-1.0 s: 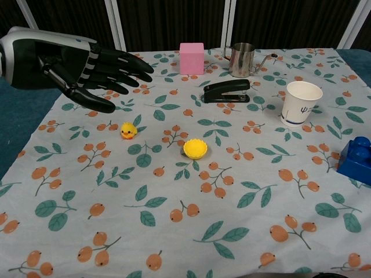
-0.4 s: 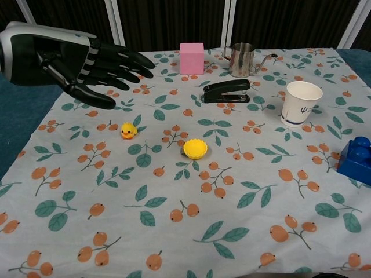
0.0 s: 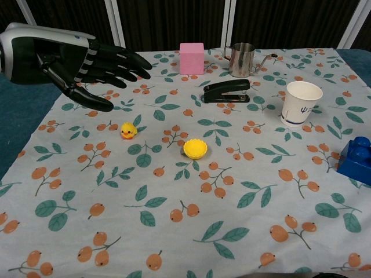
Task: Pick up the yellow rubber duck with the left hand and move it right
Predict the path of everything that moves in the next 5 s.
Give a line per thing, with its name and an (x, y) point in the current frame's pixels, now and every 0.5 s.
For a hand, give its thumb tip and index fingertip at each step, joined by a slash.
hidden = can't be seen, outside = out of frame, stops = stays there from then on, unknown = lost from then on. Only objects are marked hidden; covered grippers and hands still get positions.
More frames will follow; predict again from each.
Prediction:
yellow rubber duck: (129, 130) (129, 130) (129, 130) (129, 130) (129, 130) (129, 131) (129, 131) (140, 124) (168, 118) (190, 136) (195, 139)
left robot hand: (112, 108)/(151, 68) (96, 108)/(131, 66) (88, 114)/(115, 78) (110, 127)/(127, 105) (122, 133)/(136, 116) (124, 136)/(136, 123) (125, 136)/(134, 125) (136, 130)/(145, 118) (163, 124)/(174, 111) (184, 141)/(196, 129) (190, 143)/(203, 132)

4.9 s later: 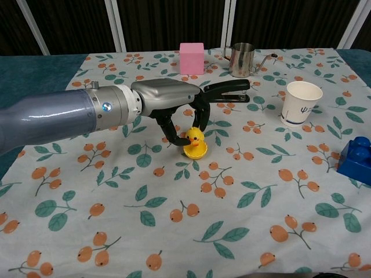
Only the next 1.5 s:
yellow rubber duck: (195, 137) (197, 146) stops
left robot hand: (190, 142)/(202, 130) (194, 148)/(207, 137) (189, 144)/(223, 107) (181, 104)/(217, 57)

